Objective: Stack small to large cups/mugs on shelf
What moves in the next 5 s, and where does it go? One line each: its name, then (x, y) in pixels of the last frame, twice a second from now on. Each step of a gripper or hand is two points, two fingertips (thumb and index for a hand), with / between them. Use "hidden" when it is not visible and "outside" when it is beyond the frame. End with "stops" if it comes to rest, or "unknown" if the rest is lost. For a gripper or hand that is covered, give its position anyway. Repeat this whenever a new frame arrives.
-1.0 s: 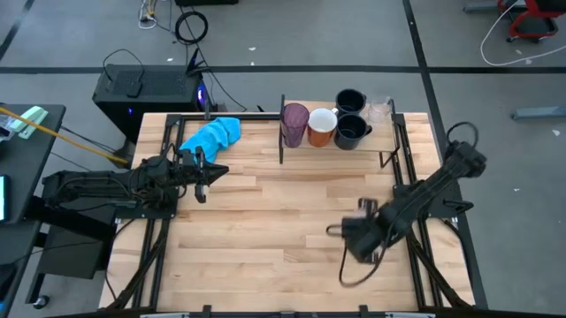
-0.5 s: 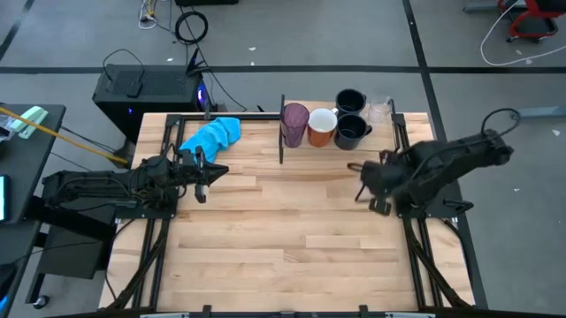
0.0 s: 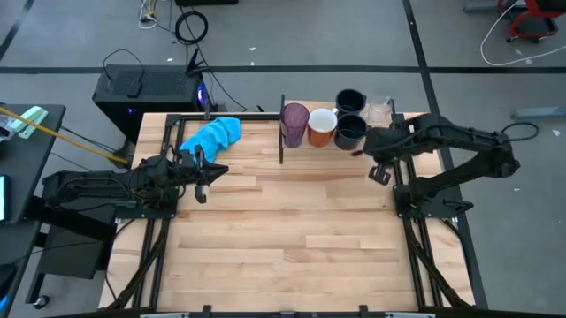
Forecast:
robot's right gripper: (375, 159)/(375, 159) (380, 145)/(380, 145) (378, 142)/(379, 140) (379, 139)/(381, 134) (379, 137)/(383, 129) (356, 144)/(359, 135) (344, 165)/(345, 157) (351, 168)/(351, 165) stops

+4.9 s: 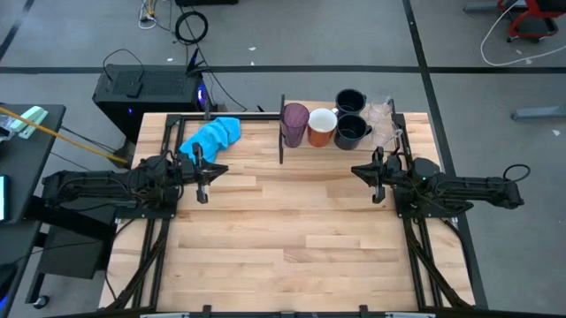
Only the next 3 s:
human hand: outside outside outside (4, 279)/(13, 288) (7, 275)/(16, 284) (10, 270)/(20, 279) (12, 268)/(22, 276)

